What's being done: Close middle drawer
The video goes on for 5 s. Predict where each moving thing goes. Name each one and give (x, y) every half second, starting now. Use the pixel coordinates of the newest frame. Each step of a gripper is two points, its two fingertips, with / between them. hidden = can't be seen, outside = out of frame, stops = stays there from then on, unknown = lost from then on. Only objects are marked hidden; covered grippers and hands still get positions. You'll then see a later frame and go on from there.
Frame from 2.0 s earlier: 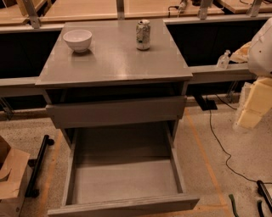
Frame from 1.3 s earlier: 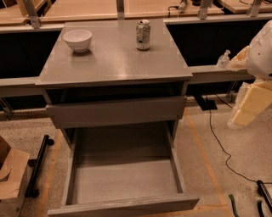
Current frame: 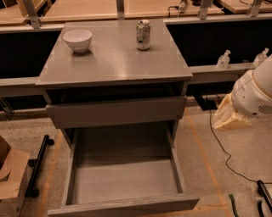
robot gripper: (214, 120)/(215, 128) (203, 143)/(204, 149) (198, 161)/(200, 167) (195, 171)/(198, 176) (192, 174)/(193, 179) (184, 181)/(186, 186) (181, 186)/(184, 191) (182, 190)/(184, 194) (183, 196)/(186, 200) (185, 202)/(188, 206) (187, 207)/(190, 211)

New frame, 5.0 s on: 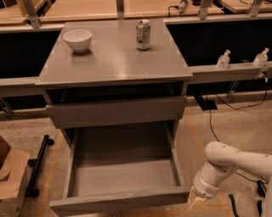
grey wooden drawer: (123, 166) (123, 162) (122, 158) (122, 157) (122, 156) (122, 155) (122, 154) (122, 154) (122, 154) (122, 154) (122, 150)
robot gripper: (187, 207)/(190, 211) (186, 202)/(188, 206) (184, 198)/(187, 202) (174, 181)/(177, 185) (173, 175)/(176, 179) (172, 173)/(174, 177) (170, 170)/(173, 174) (170, 172)/(173, 176) (173, 177)/(175, 181) (173, 176)/(175, 180) (172, 175)/(174, 178)

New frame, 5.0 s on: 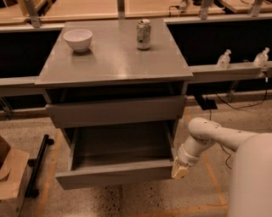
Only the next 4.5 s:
grey wooden drawer: (122, 150) (122, 142) (121, 138) (121, 136) (121, 134) (121, 131) (121, 128) stops
robot gripper: (172, 175)/(174, 178) (169, 171)/(171, 174) (165, 166)/(167, 169) (160, 160)/(162, 163) (155, 155)/(158, 158) (154, 153)/(157, 157) (153, 152)/(156, 155) (153, 148)/(155, 151) (150, 146)/(153, 149) (150, 146)/(152, 149)

